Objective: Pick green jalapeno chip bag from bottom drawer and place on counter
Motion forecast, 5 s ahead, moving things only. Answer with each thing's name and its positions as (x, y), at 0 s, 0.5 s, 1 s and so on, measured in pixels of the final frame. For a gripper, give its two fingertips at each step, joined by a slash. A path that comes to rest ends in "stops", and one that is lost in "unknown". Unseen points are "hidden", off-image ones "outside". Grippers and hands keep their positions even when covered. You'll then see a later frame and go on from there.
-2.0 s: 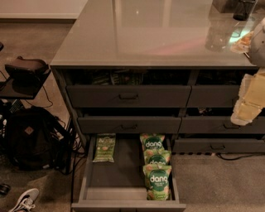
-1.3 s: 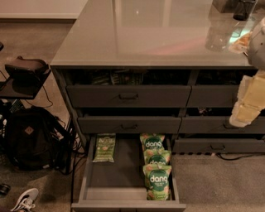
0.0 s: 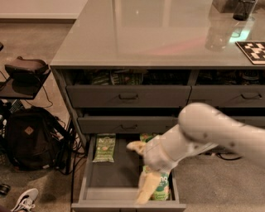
robot gripper: (140, 203)/(127, 146) (121, 210)/(112, 173) (110, 210)/(107, 182) (101, 210)/(105, 182) (96, 210)/(101, 176) (95, 205)/(99, 169) (94, 198)/(96, 162) (94, 190)/(101, 155) (99, 184)/(108, 152) (99, 181)/(111, 152) (99, 177)/(113, 149)

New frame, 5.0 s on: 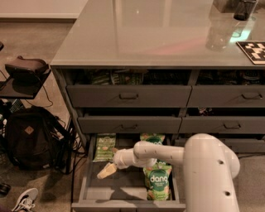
robot gripper: (99, 177)/(113, 149) (101, 171)/(114, 147) (103, 167)/(117, 147) (104, 167)/(118, 149) (104, 168)/(118, 150) (103, 167)/(117, 149) (100, 166)/(115, 146) (99, 165)/(114, 146) (98, 164)/(113, 145) (99, 163)/(112, 146) (101, 161)/(110, 149)

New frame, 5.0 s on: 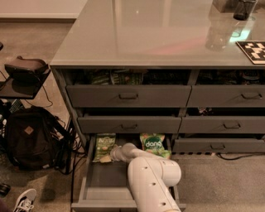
green jalapeno chip bag: (105, 147) (105, 146) (106, 147) (108, 149) (110, 155) (113, 160) (113, 162) (112, 153) (108, 142) (108, 142) (108, 145)
robot gripper: (101, 161)/(110, 149) (103, 158)/(107, 154) (104, 158)/(108, 154) (108, 159)/(111, 156) (112, 164)/(114, 160) (116, 167)/(116, 163) (117, 168)/(118, 164) (114, 158)/(116, 155) (109, 147)/(111, 144) (109, 147)/(110, 144) (109, 150)/(110, 147)

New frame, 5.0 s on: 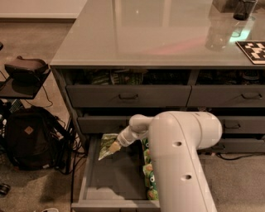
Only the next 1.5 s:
green jalapeno chip bag: (108, 145) (106, 156) (101, 158) (99, 157)
robot gripper: (109, 150)/(110, 147) (106, 161)/(107, 158) (100, 165)/(101, 162) (96, 165)/(98, 162)

